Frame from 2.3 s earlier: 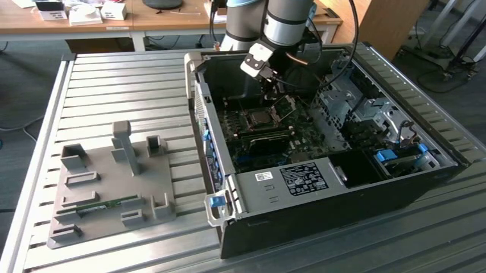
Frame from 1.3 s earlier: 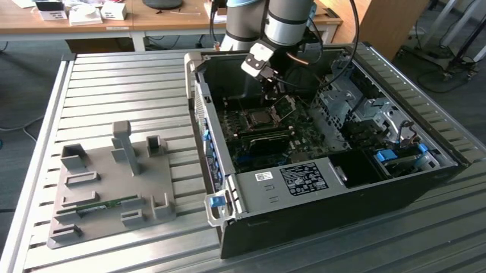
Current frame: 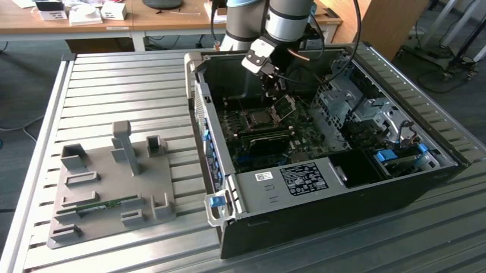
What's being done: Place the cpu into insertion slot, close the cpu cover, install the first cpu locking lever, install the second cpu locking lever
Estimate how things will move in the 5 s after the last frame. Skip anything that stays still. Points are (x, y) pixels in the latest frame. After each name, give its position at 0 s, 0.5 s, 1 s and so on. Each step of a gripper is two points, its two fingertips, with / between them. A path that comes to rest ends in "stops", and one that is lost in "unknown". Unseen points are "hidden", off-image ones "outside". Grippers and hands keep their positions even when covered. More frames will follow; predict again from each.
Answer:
gripper: (269, 101)/(269, 101) (269, 101)/(269, 101) (270, 101)/(270, 100) (273, 100)/(273, 100) (276, 100)/(276, 100) (280, 99)/(280, 99) (284, 99)/(284, 98) (288, 98)/(288, 98) (292, 97)/(292, 97) (296, 97)/(296, 97) (300, 96)/(300, 96)

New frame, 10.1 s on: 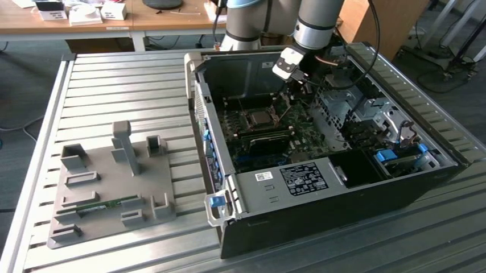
metal CPU socket cover: (280, 105) (279, 105) (278, 105) (278, 105) (278, 105) (277, 105) (276, 105) (275, 105) (270, 108) (261, 117) (261, 117)
gripper: (292, 102)/(292, 102) (290, 103)/(290, 103) (288, 103)/(288, 103) (288, 103)/(288, 103) (288, 103)/(288, 103) (288, 103)/(288, 103) (287, 104)/(287, 103) (285, 104)/(285, 104) (281, 105)/(281, 105) stops

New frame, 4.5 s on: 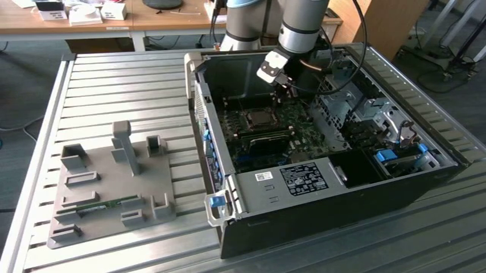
gripper: (280, 105)/(280, 105) (280, 105)/(280, 105) (279, 106)/(279, 105) (278, 106)/(278, 106) (274, 107)/(274, 107) (269, 108)/(269, 108) stops

